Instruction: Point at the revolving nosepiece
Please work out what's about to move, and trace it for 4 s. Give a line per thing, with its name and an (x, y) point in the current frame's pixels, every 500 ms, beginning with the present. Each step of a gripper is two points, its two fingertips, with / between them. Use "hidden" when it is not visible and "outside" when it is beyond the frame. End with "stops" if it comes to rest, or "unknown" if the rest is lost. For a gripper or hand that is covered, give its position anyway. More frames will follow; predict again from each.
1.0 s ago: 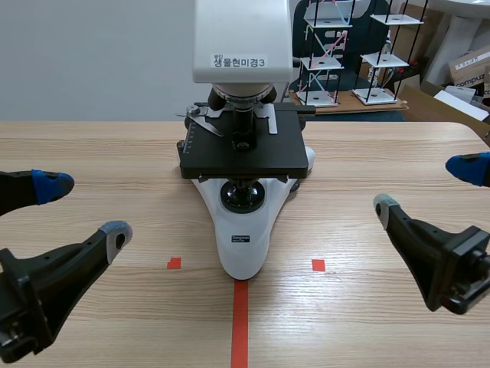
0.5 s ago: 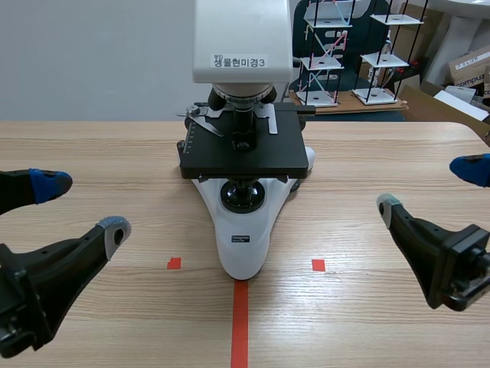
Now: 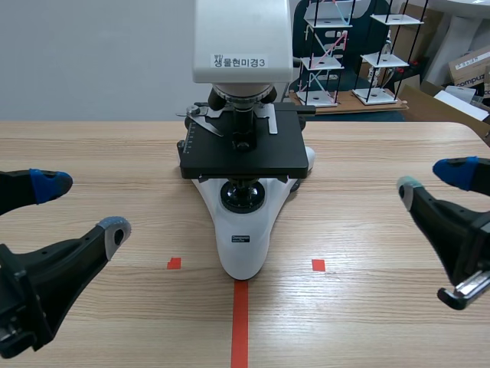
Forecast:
robot's right gripper: (415, 182)/(440, 168) (420, 107)/(420, 107) (371, 91)/(371, 91) (326, 81)/(326, 81) (312, 82)/(312, 82) stops

